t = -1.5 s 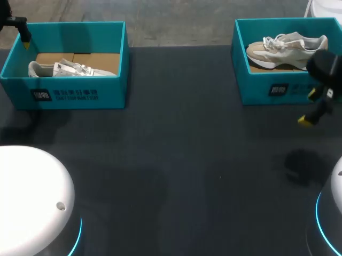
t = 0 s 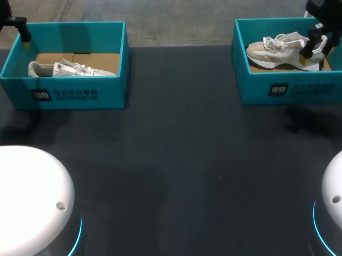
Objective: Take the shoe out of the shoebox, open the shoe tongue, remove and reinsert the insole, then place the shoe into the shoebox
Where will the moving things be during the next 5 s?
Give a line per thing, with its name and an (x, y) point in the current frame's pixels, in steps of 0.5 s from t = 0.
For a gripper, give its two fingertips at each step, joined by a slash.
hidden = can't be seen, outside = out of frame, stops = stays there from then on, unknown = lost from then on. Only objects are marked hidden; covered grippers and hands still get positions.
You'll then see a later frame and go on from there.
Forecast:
robot's right gripper: (303, 64)/(323, 55) (308, 49)/(334, 43) (309, 34)/(335, 29) (307, 31)/(333, 26) (311, 32)/(338, 26) (312, 38)/(338, 33) (310, 41)/(335, 37) (310, 43)/(335, 39) (313, 47)/(335, 44) (313, 50)/(333, 47) (313, 53)/(330, 51)

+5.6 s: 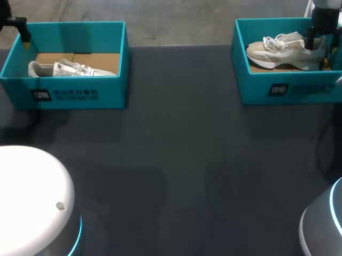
white and beige sneaker: (287, 52) (287, 52) (287, 52) (285, 51) (284, 49) (290, 38) (297, 25) (302, 13) (289, 12) (272, 15) (257, 28)
robot's right gripper: (312, 56)/(330, 54) (312, 58)/(327, 57) (310, 58)/(330, 57) (317, 60)/(322, 60) (318, 54)/(323, 53) (327, 39)/(332, 39) (338, 23)/outside outside (340, 4)/outside (319, 15)/(325, 15) (303, 36)/(309, 36)

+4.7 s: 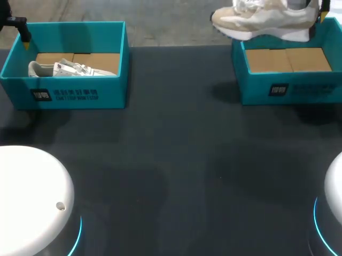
white and beige sneaker: (266, 17) (251, 36) (251, 42) (240, 63) (217, 95) (197, 116) (185, 132) (177, 146) (165, 163) (159, 173) (157, 181)
robot's right gripper: (313, 23)/(319, 22) (302, 43)/(308, 42) (304, 45)/(310, 45) (292, 66)/(299, 65) (270, 105)/(276, 105) (241, 132)/(247, 133) (239, 133)/(245, 134) (232, 149)/(238, 149) (217, 164)/(222, 164) (208, 173)/(214, 173) (207, 179)/(213, 179)

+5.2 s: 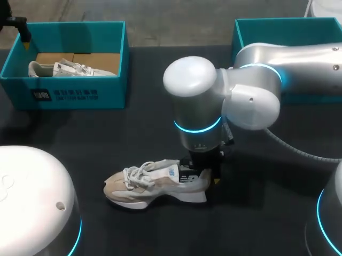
robot's right gripper: (208, 182)/(213, 181) (209, 185)/(214, 185) (202, 186)/(217, 185) (190, 172)/(221, 174) (199, 160)/(231, 156) (204, 153)/(232, 144) (216, 153)/(241, 142) (230, 163)/(241, 145) (235, 172)/(243, 153) (231, 183)/(237, 160) (239, 189)/(243, 165)

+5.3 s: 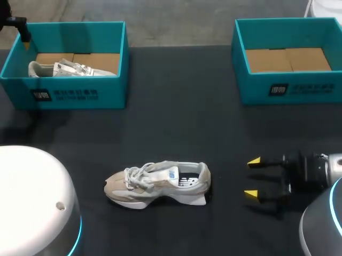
robot's right gripper: (246, 192)/(249, 167) (242, 194)/(245, 168) (240, 192)/(241, 166) (233, 191)/(232, 165) (222, 190)/(220, 165) (213, 191)/(210, 166) (205, 195)/(203, 169) (202, 195)/(199, 169) (199, 196)/(197, 170) (196, 195)/(194, 169) (193, 196)/(192, 171)

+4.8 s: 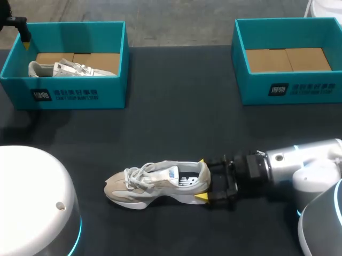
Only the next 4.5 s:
robot's left gripper: (25, 47)/outside (25, 47)/outside (25, 47)/outside (25, 47)/outside (25, 47)/outside (32, 46)/(2, 45) (50, 62)/(17, 68) (59, 68)/(27, 76) (61, 77)/(29, 86) (78, 106)/(58, 123)
robot's right gripper: (195, 196)/(193, 170) (191, 196)/(189, 171) (189, 196)/(187, 170) (188, 196)/(186, 173) stops

